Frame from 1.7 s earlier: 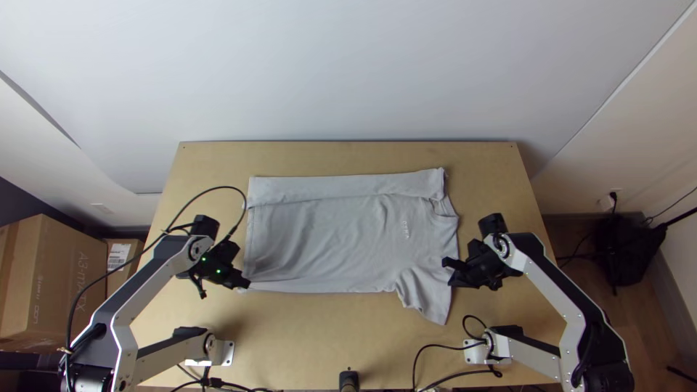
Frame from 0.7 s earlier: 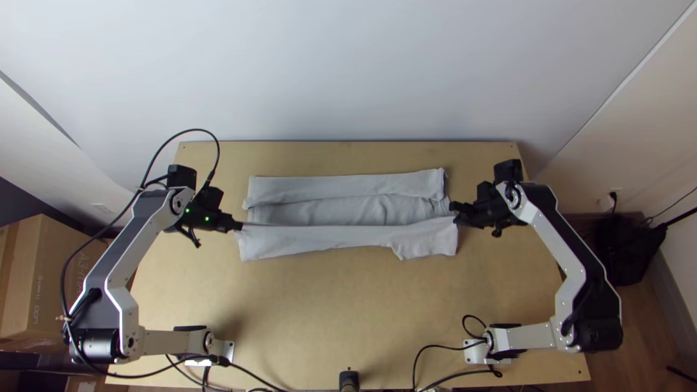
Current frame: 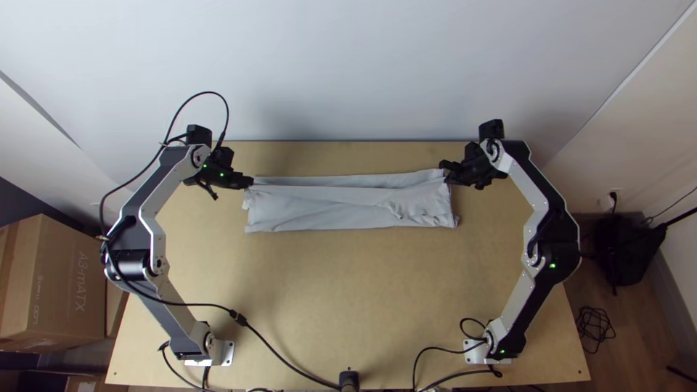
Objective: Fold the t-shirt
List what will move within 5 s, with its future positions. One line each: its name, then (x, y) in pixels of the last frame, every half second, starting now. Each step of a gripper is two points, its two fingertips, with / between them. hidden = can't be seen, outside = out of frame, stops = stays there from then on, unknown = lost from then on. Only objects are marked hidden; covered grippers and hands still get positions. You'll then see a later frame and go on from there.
light grey t-shirt: (352, 203) (352, 203) (352, 203) (353, 203) (350, 203) (335, 203) (320, 204) (316, 205) (326, 205) (336, 205) (340, 204)
robot's left gripper: (247, 187)/(247, 187) (235, 191)/(258, 191) (232, 202)/(250, 195) (253, 204)/(270, 199) (263, 207)/(280, 202) (200, 219)/(216, 208) (222, 205)/(242, 200) (270, 184)/(293, 182) (305, 178)/(329, 178) (340, 181)/(365, 183) (364, 170)/(389, 171)
robot's right gripper: (433, 177)/(456, 185) (430, 158)/(453, 166) (451, 131)/(463, 151) (459, 123)/(464, 148) (452, 126)/(458, 151) (449, 139)/(456, 163) (453, 137)/(459, 162) (462, 146)/(467, 170) (464, 164)/(469, 188) (465, 187)/(471, 209) (442, 203)/(453, 221)

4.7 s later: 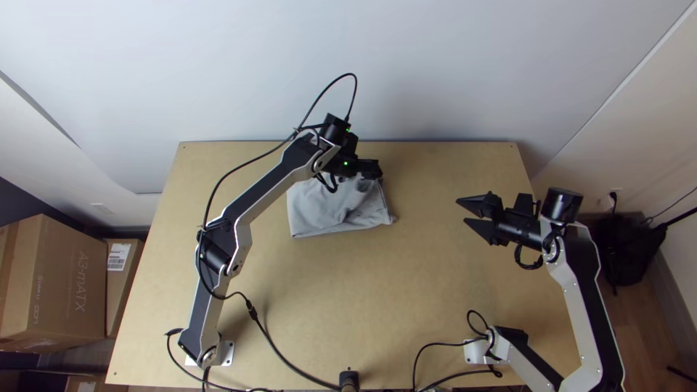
light grey t-shirt: (340, 205) (341, 204) (341, 203) (342, 203) (342, 203) (352, 199) (399, 184) (443, 184) (487, 184) stops
robot's left gripper: (362, 174)/(387, 176) (355, 156)/(381, 156) (325, 141)/(352, 139) (199, 89)/(230, 79) (121, 99)/(153, 81) (88, 105)/(121, 84) (93, 105)/(125, 85) (103, 108)/(134, 88) (118, 117)/(147, 99) (100, 115)/(131, 98) (71, 140)/(114, 130)
robot's right gripper: (455, 198)/(463, 219) (428, 204)/(442, 221) (407, 185)/(426, 196) (384, 182)/(403, 191) (366, 195)/(383, 203) (366, 193)/(381, 202) (427, 166)/(439, 181) (497, 174)/(504, 194) (513, 185)/(522, 206) (577, 135)/(602, 154) (597, 84)/(648, 91)

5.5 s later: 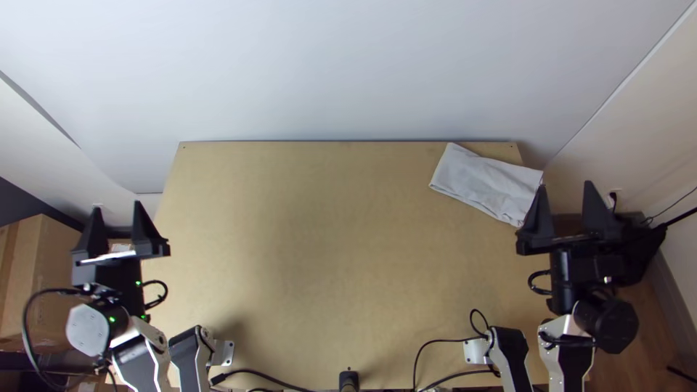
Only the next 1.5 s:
robot's left gripper: (101, 204)/(146, 198) (144, 230)/(182, 226) (185, 236)/(217, 237) (185, 236)/(217, 237)
robot's right gripper: (540, 181)/(591, 176) (493, 219)/(532, 214) (476, 235)/(507, 236) (478, 234)/(509, 237)

